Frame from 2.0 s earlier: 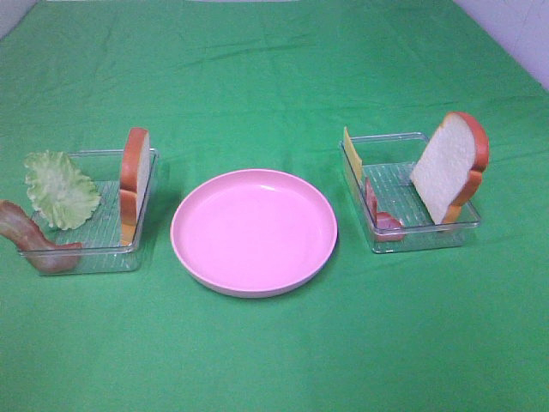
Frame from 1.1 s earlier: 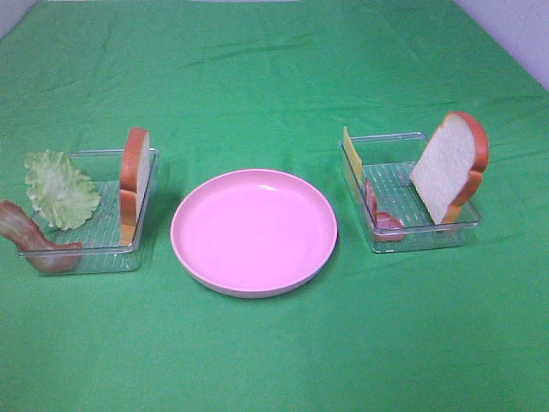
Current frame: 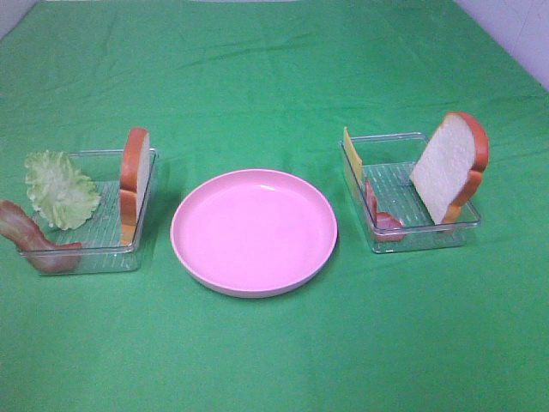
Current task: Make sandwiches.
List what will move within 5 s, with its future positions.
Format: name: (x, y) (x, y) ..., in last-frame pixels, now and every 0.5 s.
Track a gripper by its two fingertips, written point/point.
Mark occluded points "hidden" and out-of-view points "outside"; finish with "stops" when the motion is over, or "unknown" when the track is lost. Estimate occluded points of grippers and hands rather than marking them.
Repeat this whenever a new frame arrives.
white bread slice: (134, 186) (134, 186) (134, 186) (134, 186) (132, 186) (130, 186) (124, 180) (126, 119) (178, 146) (220, 188) (244, 206)
left gripper: outside outside (0, 142)/(35, 145) (30, 152)/(90, 156) (70, 164)/(133, 168) (102, 172)/(134, 175) (106, 164)/(128, 168) (89, 102)/(114, 101) (132, 139)/(154, 129) (176, 185)/(196, 171) (202, 204)/(221, 189)

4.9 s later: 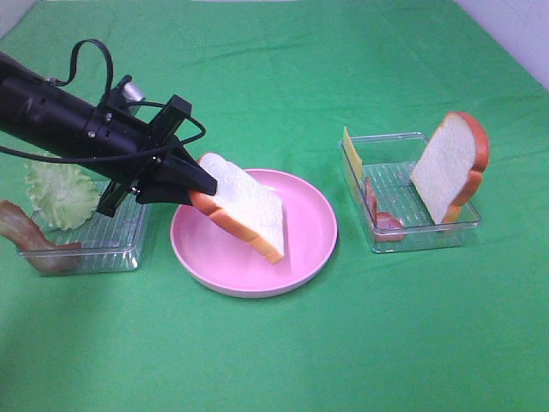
white bread slice: (239, 207) (255, 206) (261, 211) (258, 216) (250, 224) (245, 233) stops
left gripper: (196, 204)/(216, 189) (215, 205)/(234, 190) (221, 210)/(240, 194) (216, 213)/(243, 194) (194, 205)/(240, 187) (150, 176)/(211, 170) (74, 131)/(143, 132) (17, 114)/(90, 118) (4, 154)/(70, 154) (16, 178)/(72, 179) (28, 178)/(61, 185)

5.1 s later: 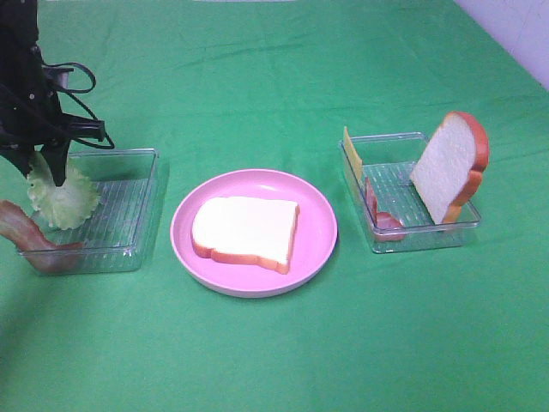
green lettuce leaf: (62, 191) (63, 191) (63, 167) (101, 124) (163, 122) (183, 135) (209, 162) (242, 190) (248, 208) (249, 218) (244, 225)
left gripper: (29, 178)/(59, 185) (39, 177)/(52, 185) (47, 151)/(59, 159) (87, 110)/(99, 115) (154, 110)/(164, 111) (177, 126)/(187, 125) (202, 154)/(212, 152) (233, 183)/(243, 180) (232, 204)/(242, 201) (223, 206)/(247, 199) (176, 177)/(226, 163)

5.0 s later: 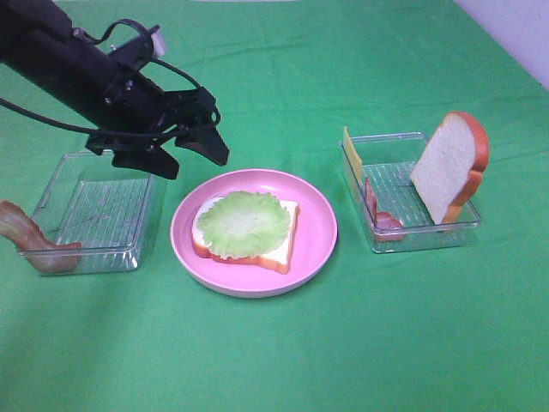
long bacon strip: (36, 241) (36, 241) (36, 241) (36, 241) (36, 241) (36, 241) (39, 241) (63, 226) (156, 152) (252, 163) (287, 198)
left gripper: (176, 177)/(226, 163) (44, 185)/(113, 186) (3, 184)/(13, 188) (0, 216)/(0, 221) (0, 225)/(29, 230) (2, 226)/(28, 232) (15, 224)/(26, 230) (44, 208)/(55, 211) (141, 138)/(152, 136) (241, 151)/(251, 148) (276, 186)/(287, 184)

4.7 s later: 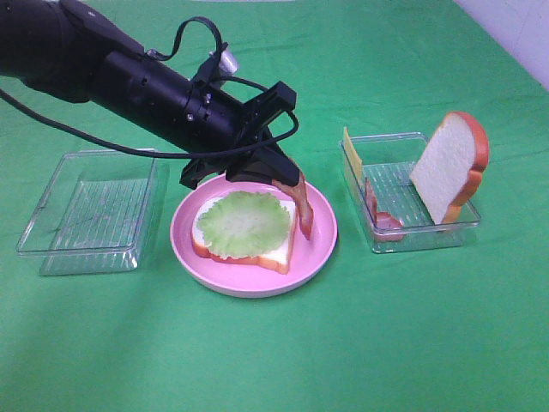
long bacon strip: (297, 195) (279, 200) (261, 205) (243, 210) (241, 213) stops
left gripper: (288, 184)/(298, 181) (266, 189)/(276, 187) (244, 194)/(254, 193) (216, 195)/(229, 195) (111, 143)/(161, 148) (7, 91)/(94, 101) outside outside outside outside outside

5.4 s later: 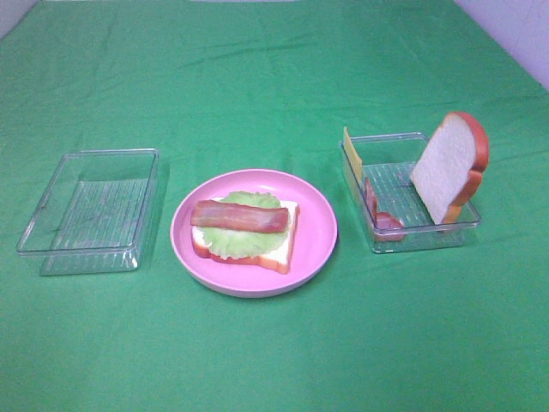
short bacon strip: (380, 215) (380, 215) (380, 215) (380, 215) (380, 215) (380, 215) (383, 205) (356, 163) (290, 104) (220, 139) (211, 185)
right gripper: outside outside (474, 188)/(526, 184) (383, 187)/(450, 181) (347, 195)/(403, 192) (349, 203)/(383, 200) (371, 192)/(384, 188) (356, 143)/(367, 141) (295, 73)/(305, 75) (216, 105)/(225, 107) (204, 157)/(213, 159)

